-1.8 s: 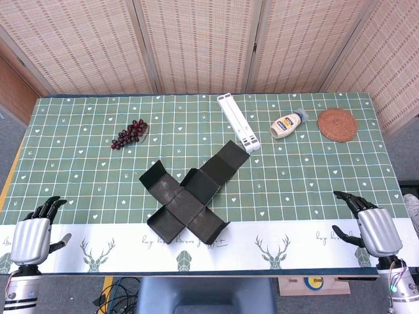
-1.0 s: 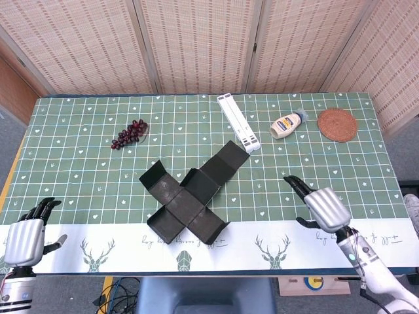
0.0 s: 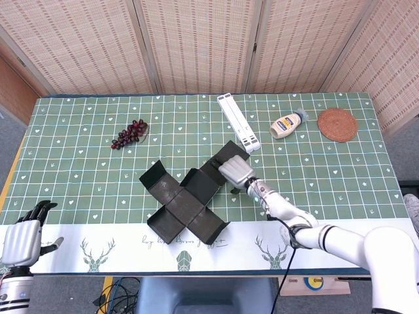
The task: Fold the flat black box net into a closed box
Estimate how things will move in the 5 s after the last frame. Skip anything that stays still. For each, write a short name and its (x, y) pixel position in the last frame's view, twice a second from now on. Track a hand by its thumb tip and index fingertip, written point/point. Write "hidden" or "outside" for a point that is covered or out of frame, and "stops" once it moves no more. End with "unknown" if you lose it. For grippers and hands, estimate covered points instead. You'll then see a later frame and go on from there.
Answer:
black cardboard box: (192, 196) (192, 196) (196, 189) (200, 183) (200, 184) (200, 184) (198, 184) (195, 184) (194, 186) (193, 188) (196, 190)
left robot hand: (63, 238)/(56, 204) (64, 238)/(58, 205) (64, 238)/(58, 205) (64, 239)/(58, 205) (66, 239)/(60, 206) (66, 240)/(61, 206) (66, 239)/(62, 206) (80, 227)/(80, 197) (117, 207)/(125, 176) (137, 199)/(150, 166) (147, 203)/(162, 166)
right robot hand: (231, 192)/(211, 163) (220, 200)/(200, 175) (218, 203)/(202, 179) (219, 204)/(206, 178) (235, 199)/(220, 162) (241, 199)/(226, 165) (236, 196)/(223, 164) (231, 195)/(219, 164) (230, 196)/(217, 165) stops

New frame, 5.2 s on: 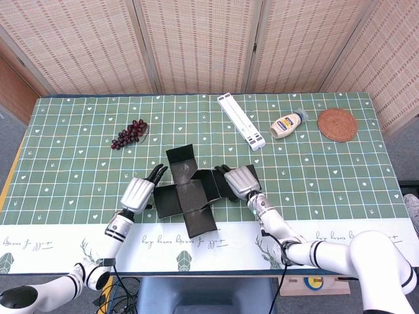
black cardboard box: (198, 190) (197, 193) (199, 199) (201, 203) (202, 209) (202, 210) (201, 208) (192, 200) (171, 177) (168, 172) (167, 177)
left robot hand: (153, 207)/(167, 167) (165, 211)/(175, 167) (177, 219)/(183, 174) (183, 226)/(190, 182) (187, 232)/(188, 192) (190, 235)/(188, 199) (188, 234)/(186, 199) (178, 226)/(175, 191) (162, 207)/(151, 173) (159, 201)/(147, 167) (159, 210)/(149, 173)
right robot hand: (230, 198)/(215, 167) (227, 199)/(209, 170) (223, 200)/(200, 176) (219, 201)/(198, 181) (215, 204)/(194, 186) (213, 205)/(189, 189) (217, 206)/(189, 187) (232, 201)/(207, 178) (246, 203)/(227, 171) (223, 203)/(205, 171) (206, 202)/(184, 173)

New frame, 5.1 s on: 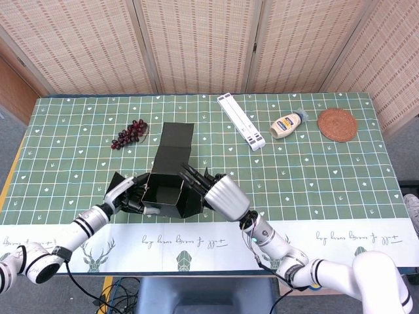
black cardboard box: (167, 179) (169, 183) (173, 188) (176, 193) (178, 196) (179, 198) stops
left robot hand: (158, 211)/(150, 174) (162, 217)/(155, 180) (165, 223)/(160, 187) (167, 229)/(163, 193) (168, 233)/(165, 195) (169, 235)/(166, 195) (169, 235)/(167, 195) (170, 235)/(167, 197) stops
right robot hand: (202, 202)/(179, 173) (193, 204)/(168, 178) (189, 209)/(165, 188) (187, 216)/(164, 200) (187, 220)/(165, 207) (187, 223)/(169, 213) (187, 224)/(170, 215) (187, 226)/(171, 218) (188, 227)/(176, 222) (189, 230)/(181, 224) (191, 229)/(183, 223)

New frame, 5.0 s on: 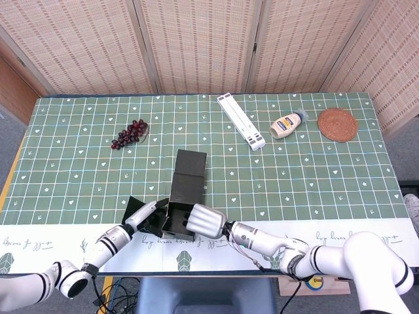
black cardboard box: (180, 200) (181, 197) (181, 199) (178, 196) (160, 197) (158, 197) (158, 196) (160, 191) (173, 176) (184, 172) (181, 177)
left robot hand: (172, 237)/(169, 200) (173, 234)/(171, 194) (158, 228)/(160, 184) (147, 230)/(147, 182) (142, 231)/(140, 183) (143, 233)/(142, 185) (140, 232)/(136, 183) (128, 223)/(118, 175) (101, 205)/(79, 160) (113, 203)/(98, 158) (137, 208)/(131, 161)
right robot hand: (191, 229)/(183, 223) (198, 226)/(177, 211) (231, 224)/(206, 200) (222, 222)/(200, 199) (204, 220)/(185, 190) (199, 228)/(187, 187) (185, 226)/(180, 187) (181, 220)/(183, 185) (190, 209)/(201, 174) (197, 208)/(210, 172) (194, 212)/(206, 177)

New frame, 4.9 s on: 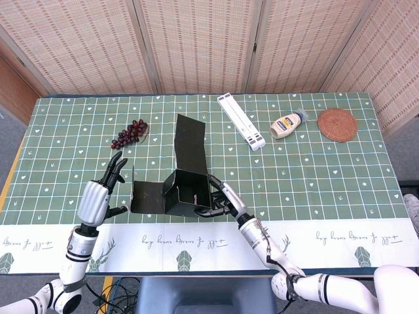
black cardboard box: (182, 177) (177, 177) (177, 178) (175, 182) (172, 187) (169, 189) (167, 190) (167, 191) (167, 192) (167, 192) (170, 194)
left robot hand: (134, 207)/(127, 160) (149, 212)/(147, 166) (157, 212)/(164, 181) (161, 216)/(171, 191) (159, 222)/(169, 196) (158, 225)/(167, 204) (159, 227)/(167, 209) (160, 228)/(168, 212) (160, 228)/(167, 213) (161, 229)/(168, 215) (162, 231)/(171, 218)
right robot hand: (195, 211)/(208, 177) (189, 216)/(200, 181) (185, 217)/(194, 183) (185, 219)/(191, 185) (184, 223)/(187, 189) (183, 225)/(186, 190) (183, 227)/(184, 191) (183, 228)/(185, 192) (183, 228)/(184, 193) (183, 230)/(184, 194) (185, 233)/(186, 197)

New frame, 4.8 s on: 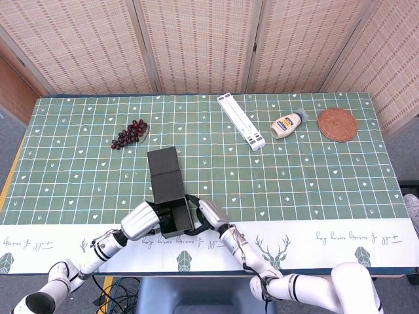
left robot hand: (162, 230)/(170, 217) (163, 232)/(172, 220) (159, 229)/(166, 218) (156, 232)/(163, 220) (159, 233)/(169, 222) (161, 233)/(171, 222) (158, 232)/(166, 221) (158, 231)/(165, 220) (156, 226)/(171, 209) (149, 220)/(163, 192) (145, 218)/(150, 184)
right robot hand: (185, 232)/(185, 196) (185, 235)/(187, 199) (184, 238)/(186, 201) (182, 240)/(184, 203) (183, 240)/(185, 203) (185, 239)/(186, 203) (183, 240)/(185, 203) (182, 240)/(185, 204) (184, 238)/(186, 201) (191, 232)/(189, 192) (208, 212)/(210, 164)

